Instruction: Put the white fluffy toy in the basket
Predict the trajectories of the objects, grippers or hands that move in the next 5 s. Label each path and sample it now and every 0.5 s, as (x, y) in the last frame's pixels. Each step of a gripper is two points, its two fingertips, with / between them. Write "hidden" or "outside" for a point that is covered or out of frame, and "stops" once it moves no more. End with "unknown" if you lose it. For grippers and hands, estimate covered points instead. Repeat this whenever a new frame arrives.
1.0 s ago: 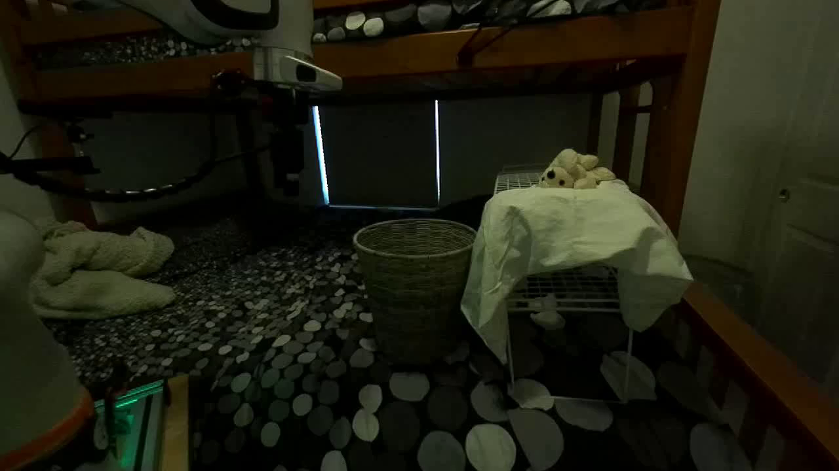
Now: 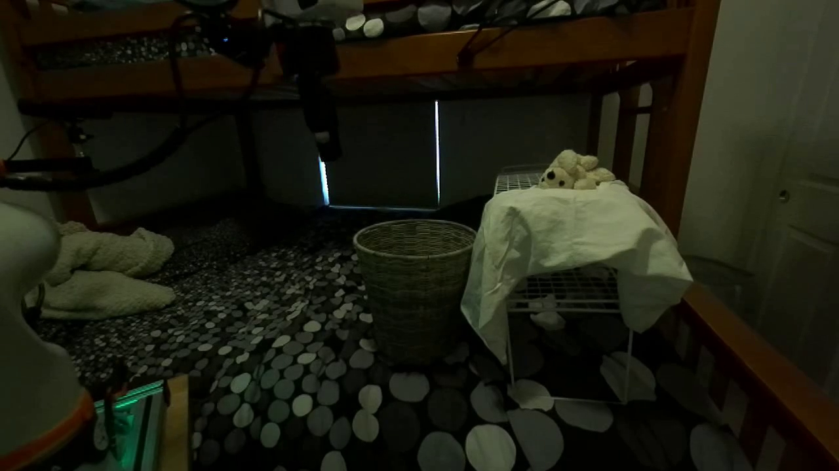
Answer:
black robot gripper: (333, 160)/(325, 160) (412, 55)/(396, 54) (423, 46)/(407, 44) (428, 43)/(412, 42) (437, 46)/(417, 41) (440, 63)/(414, 53) (472, 88)/(444, 80) (504, 113)/(474, 107) (530, 134)/(500, 131) (544, 141)/(519, 147) (570, 162)/(538, 171)

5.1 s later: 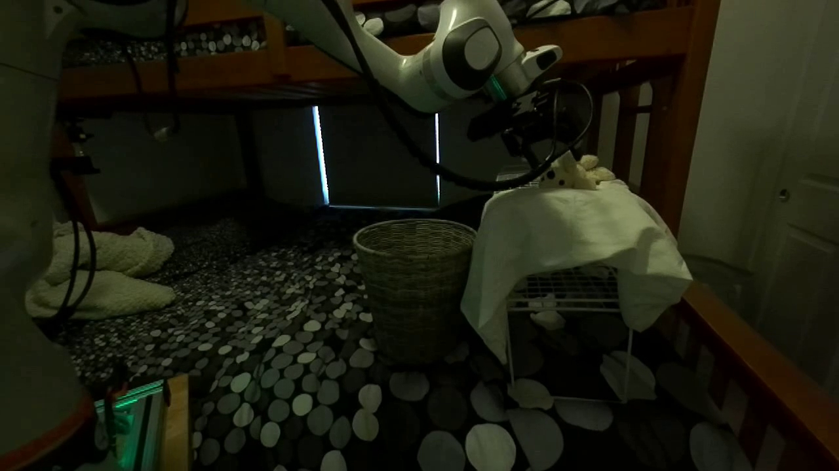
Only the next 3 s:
white plush bear: (575, 173) (576, 173) (573, 156) (536, 131) (467, 129) (420, 162) (412, 229)
black robot gripper: (573, 165)/(540, 174) (573, 172)/(550, 179) (566, 148)/(554, 153) (533, 111)/(521, 114) (471, 99)/(459, 99) (425, 116)/(410, 116) (418, 130)/(393, 130)

